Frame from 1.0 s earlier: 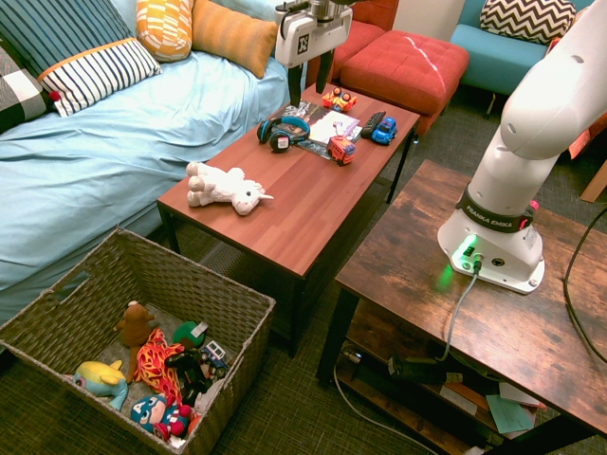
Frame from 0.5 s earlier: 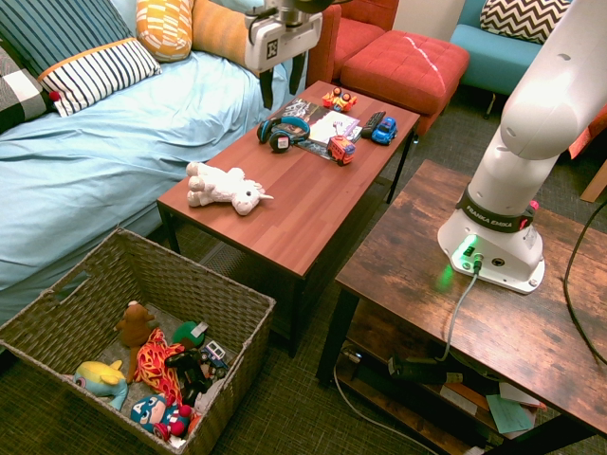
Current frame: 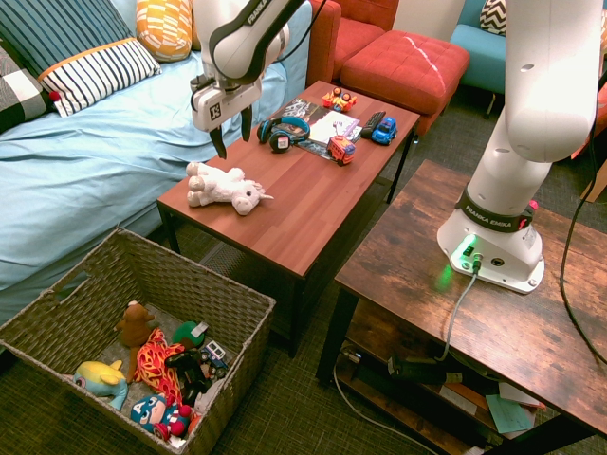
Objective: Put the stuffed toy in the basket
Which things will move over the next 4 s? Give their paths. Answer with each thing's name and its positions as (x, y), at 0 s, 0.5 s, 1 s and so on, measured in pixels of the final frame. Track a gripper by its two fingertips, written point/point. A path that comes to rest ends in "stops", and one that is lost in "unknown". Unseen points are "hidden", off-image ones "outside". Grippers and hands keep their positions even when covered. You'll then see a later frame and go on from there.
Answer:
white stuffed unicorn: (226, 188) (226, 188) (226, 188) (225, 189) (221, 188) (165, 205) (152, 280) (152, 289) (148, 292)
robot gripper: (224, 158)/(247, 141) (223, 182)/(245, 164) (228, 204)/(248, 183) (229, 206)/(246, 187) (229, 201)/(241, 185) (180, 213)/(190, 197) (168, 284)/(177, 268) (163, 292)/(172, 276) (158, 298)/(172, 271)

